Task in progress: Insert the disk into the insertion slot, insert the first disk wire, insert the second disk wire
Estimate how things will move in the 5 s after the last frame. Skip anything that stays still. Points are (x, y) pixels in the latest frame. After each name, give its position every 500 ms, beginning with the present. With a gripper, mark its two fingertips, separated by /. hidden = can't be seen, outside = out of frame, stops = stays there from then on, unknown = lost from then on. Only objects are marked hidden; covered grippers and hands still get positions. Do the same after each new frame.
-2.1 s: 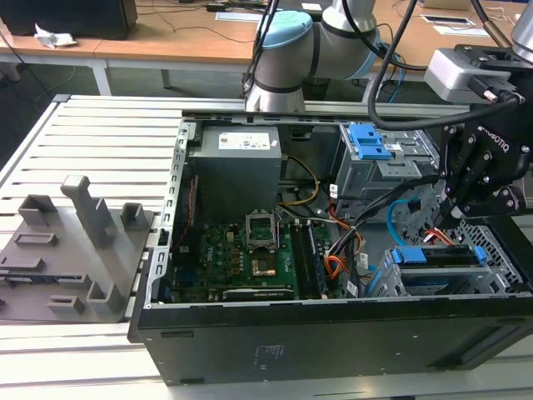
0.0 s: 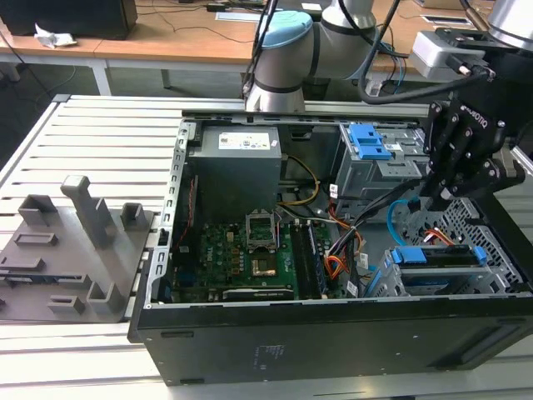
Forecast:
gripper: (426, 193)/(434, 205) (417, 192)/(425, 204) (415, 194)/(424, 206) (412, 197)/(423, 208) (407, 200)/(418, 211) (407, 200)/(418, 211) (411, 204)/(414, 208) (411, 204)/(414, 208) (422, 204)/(425, 208) (426, 211)/(430, 215) (430, 223)/(434, 227)

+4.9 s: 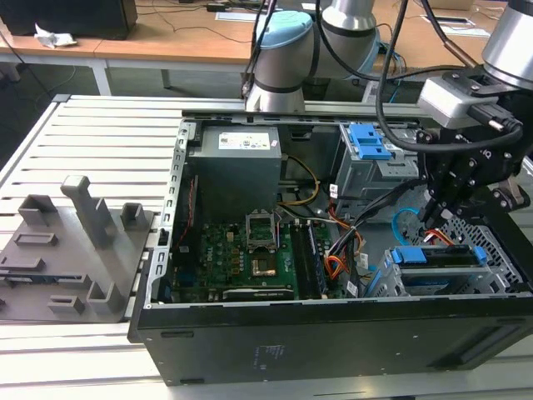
blue SATA cable: (406, 222) (407, 225) (407, 228) (407, 228) (408, 228) (410, 227) (411, 227) (414, 228) stops
gripper: (429, 220)/(433, 224) (431, 229)/(435, 233) (433, 234)/(437, 238) (433, 234)/(436, 238) (432, 234)/(435, 238) (431, 234)/(434, 238) (435, 233)/(437, 238) (440, 239)/(442, 244) stops

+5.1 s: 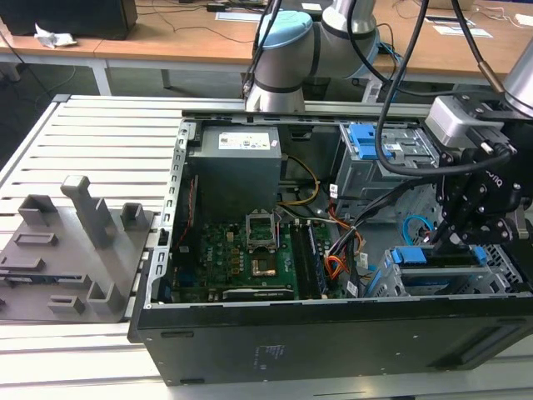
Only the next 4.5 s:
gripper: (441, 242)/(444, 246) (441, 243)/(443, 248) (441, 245)/(444, 250) (441, 246)/(443, 250) (440, 243)/(445, 252) (448, 231)/(454, 240) (456, 227)/(456, 227) (456, 226)/(456, 227) (453, 226)/(454, 227) (441, 227)/(441, 227)

